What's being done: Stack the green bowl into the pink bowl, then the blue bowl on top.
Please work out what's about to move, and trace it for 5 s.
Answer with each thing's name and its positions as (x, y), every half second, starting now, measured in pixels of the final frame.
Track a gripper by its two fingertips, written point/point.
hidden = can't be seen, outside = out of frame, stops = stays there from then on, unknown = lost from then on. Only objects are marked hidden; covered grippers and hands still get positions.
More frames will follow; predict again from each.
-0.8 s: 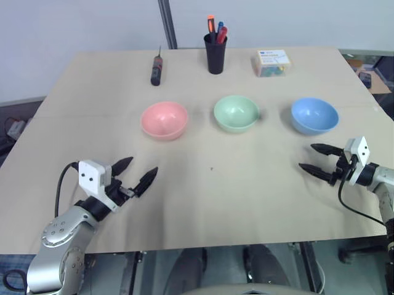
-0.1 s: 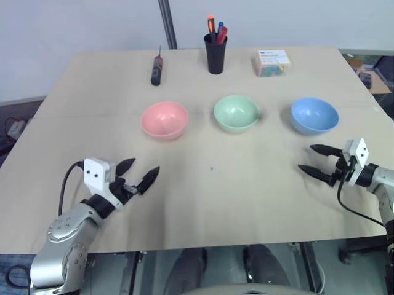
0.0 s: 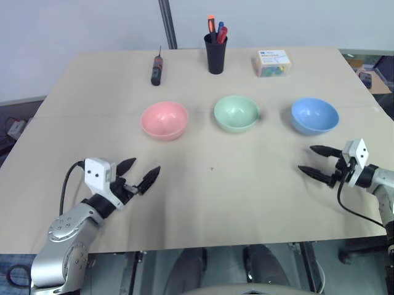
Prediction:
pink bowl: (164, 120) (164, 120) (164, 120) (163, 120) (172, 124) (193, 136) (217, 151) (236, 163) stops
green bowl: (236, 114) (236, 114) (236, 114) (236, 114) (236, 114) (236, 114) (236, 114) (236, 114) (236, 114) (236, 114) (240, 104)
left gripper: (136, 158)/(161, 166) (137, 154)/(161, 162) (146, 129)/(171, 143) (162, 126)/(184, 140) (184, 132)/(192, 138) (202, 132)/(208, 144) (219, 130)/(225, 153) (221, 110)/(233, 139) (148, 131)/(169, 146) (136, 141)/(160, 155) (140, 141)/(165, 157)
right gripper: (310, 147)/(298, 166) (308, 145)/(296, 165) (294, 128)/(283, 152) (290, 125)/(277, 149) (291, 127)/(278, 151) (292, 127)/(279, 151) (292, 127)/(279, 151) (289, 124)/(278, 148) (254, 104)/(247, 132) (237, 105)/(235, 132) (237, 117)/(234, 127)

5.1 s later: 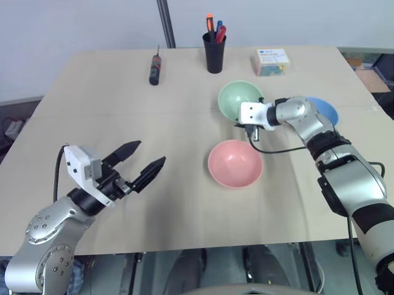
green bowl: (241, 102) (243, 93) (236, 149) (239, 159) (238, 162) stops
blue bowl: (315, 116) (315, 116) (315, 116) (315, 116) (314, 115) (314, 110) (293, 107) (245, 123) (240, 154) (237, 157) (237, 158)
left gripper: (141, 141)/(166, 157) (148, 136)/(171, 153) (167, 127)/(184, 147) (177, 119)/(192, 140) (197, 109)/(211, 133) (201, 108)/(215, 132) (196, 115)/(209, 138) (177, 131)/(189, 155) (171, 132)/(182, 156) (159, 136)/(176, 155) (153, 146)/(172, 162)
right gripper: (236, 120)/(234, 125) (241, 114)/(239, 122) (241, 170)/(240, 180) (263, 116)/(262, 138) (294, 112)/(287, 128) (300, 117)/(295, 122) (287, 116)/(278, 124) (250, 135)/(241, 151) (244, 159)/(246, 173) (273, 134)/(268, 154) (296, 133)/(289, 151)

